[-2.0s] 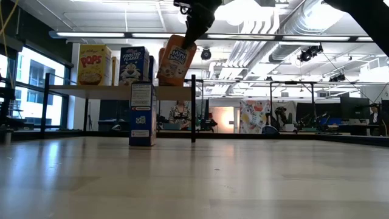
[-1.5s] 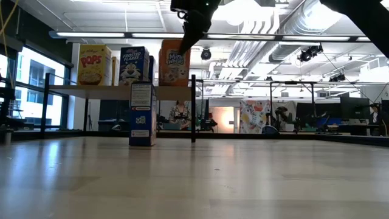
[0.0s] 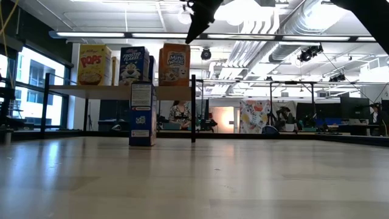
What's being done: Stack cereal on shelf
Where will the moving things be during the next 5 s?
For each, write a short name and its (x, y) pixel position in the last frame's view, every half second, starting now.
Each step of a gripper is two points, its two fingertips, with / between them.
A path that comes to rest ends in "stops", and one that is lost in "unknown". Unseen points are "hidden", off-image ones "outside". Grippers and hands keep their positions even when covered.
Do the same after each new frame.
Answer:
robot's left gripper: outside outside outside outside outside outside outside (144, 9)/(130, 8) (151, 23)/(134, 24) (152, 24)/(135, 24) (160, 31)/(144, 31)
robot's right gripper: (184, 49)/(186, 48) (192, 53)/(194, 54) (186, 57)/(189, 58) (184, 59)/(187, 60) (191, 56)/(193, 56) (201, 40)/(203, 41) (216, 34)/(218, 37) (223, 19)/(224, 23) (229, 10)/(230, 16) stops

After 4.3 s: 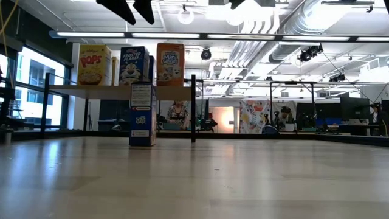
robot's left gripper: (152, 24)/(135, 25) (158, 27)/(144, 28) (160, 35)/(142, 37) (156, 38)/(137, 39) (151, 60)/(129, 60) (153, 75)/(130, 76) (155, 77)/(133, 78) (154, 83)/(133, 84) (155, 83)/(132, 85) (158, 82)/(134, 84) (159, 88)/(136, 89)

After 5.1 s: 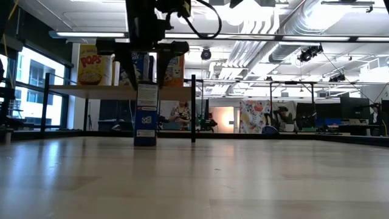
blue Frosted Flakes cereal box: (146, 114) (146, 114) (146, 113) (134, 101) (131, 71) (127, 65) (123, 59) stops
robot's left gripper: (159, 88)/(136, 90) (159, 88)/(136, 89) (153, 96)/(138, 96) (144, 87)/(132, 86) (140, 59)/(130, 56) (131, 45)/(125, 43) (126, 46)/(121, 44) stops
robot's right gripper: (228, 6)/(229, 15) (228, 6)/(229, 15) (228, 6)/(229, 15) (228, 6)/(229, 15) (230, 6)/(230, 15) outside/(237, 0) outside outside outside outside/(289, 13) (305, 23)/(296, 39)

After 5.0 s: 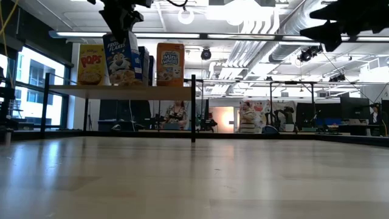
blue Frosted Flakes cereal box: (123, 58) (123, 59) (125, 60) (127, 61) (127, 62) (128, 63) (128, 63) (129, 63) stops
robot's left gripper: (126, 46)/(121, 44) (126, 46)/(121, 44) (130, 48)/(125, 47) (130, 48)/(125, 47) (131, 51)/(126, 51) (131, 51)/(126, 51) (133, 52)/(129, 52) (133, 52)/(129, 52) (134, 52)/(129, 52) (135, 53)/(130, 52) (135, 47)/(130, 47)
robot's right gripper: (305, 23)/(296, 39) (305, 50)/(296, 65) (306, 59)/(297, 74) (309, 72)/(300, 85) stops

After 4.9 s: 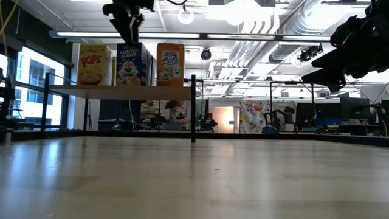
robot's left gripper: (136, 48)/(131, 48) (131, 36)/(127, 36) (123, 1)/outside outside outside (93, 12)/outside (92, 28)/(70, 16) (98, 42)/(81, 34) (100, 55)/(85, 51) stops

